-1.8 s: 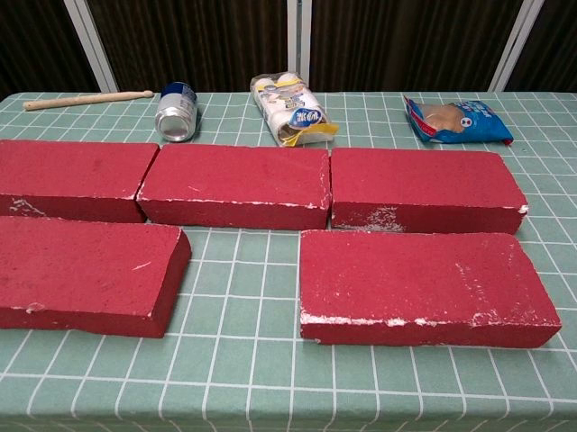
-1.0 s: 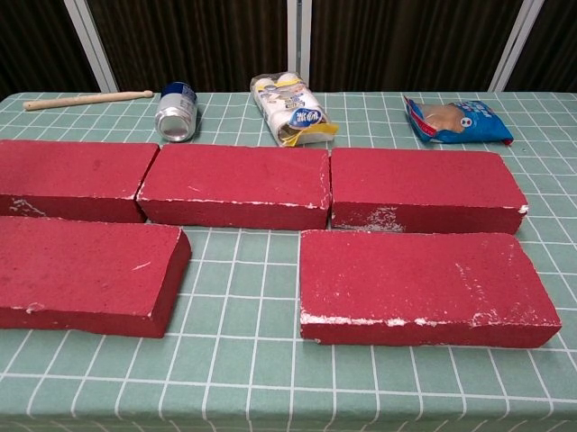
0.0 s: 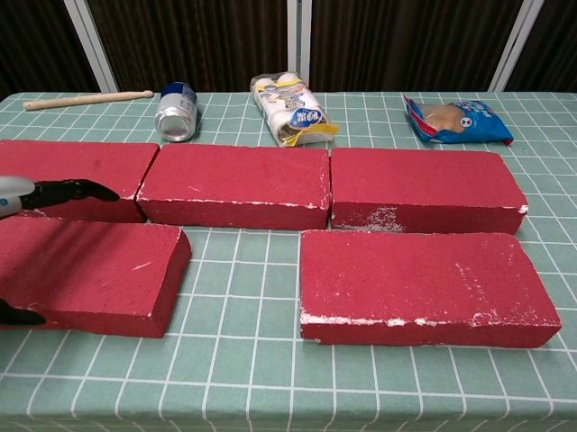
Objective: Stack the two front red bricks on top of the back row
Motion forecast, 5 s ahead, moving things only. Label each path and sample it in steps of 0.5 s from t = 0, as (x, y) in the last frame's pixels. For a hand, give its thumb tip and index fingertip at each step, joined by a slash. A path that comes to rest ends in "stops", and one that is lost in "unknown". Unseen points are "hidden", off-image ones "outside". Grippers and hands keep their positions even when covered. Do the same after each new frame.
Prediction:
red brick: (83, 275) (83, 275) (82, 276) (81, 270) (84, 223) (100, 149) (117, 143) (121, 151) (124, 152) (127, 156) (131, 158)
left robot hand: (44, 320)/(118, 198) (63, 324)/(135, 210) (75, 328)/(146, 219) (76, 323)/(146, 211) (78, 275)/(144, 161) (109, 190)/(161, 94) (145, 176)/(190, 94) (148, 183)/(195, 104) (152, 185)/(197, 107) (155, 188)/(200, 112) (159, 192)/(203, 115)

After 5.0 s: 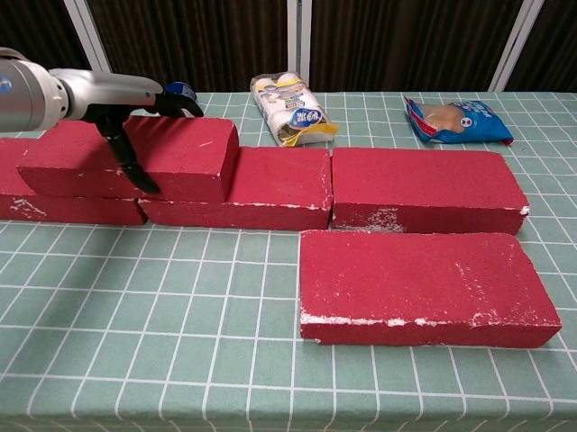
red brick with chipped white edge: (423, 289) (423, 289) (423, 289) (423, 289) (423, 289) (423, 289) (423, 289) (421, 287) (419, 274) (414, 220) (395, 127)
left robot hand: (159, 192)/(203, 115) (158, 192)/(204, 115) (140, 171)/(184, 84) (127, 157)/(170, 60) outside outside outside outside outside outside outside
right robot hand: outside outside outside outside outside (553, 325)/(450, 200) (477, 334)/(389, 220) (449, 336)/(370, 222) (442, 323)/(368, 206) (435, 266)/(369, 151) (410, 162)/(357, 66)

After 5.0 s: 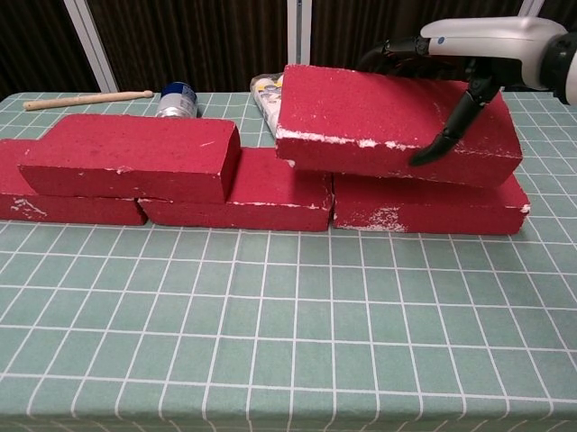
red brick with chipped white edge: (395, 127) (362, 137) (348, 151) (338, 156) (333, 159) (329, 159) (328, 159) (325, 162) stops
right robot hand: (410, 162)/(357, 66) (374, 164)/(325, 83) (360, 177)/(313, 96) (350, 181)/(304, 103) (345, 184)/(299, 107) (341, 185)/(296, 108) (340, 185)/(296, 109) (337, 187)/(294, 112) (335, 187)/(291, 112) (336, 187)/(291, 112) (346, 170)/(300, 87)

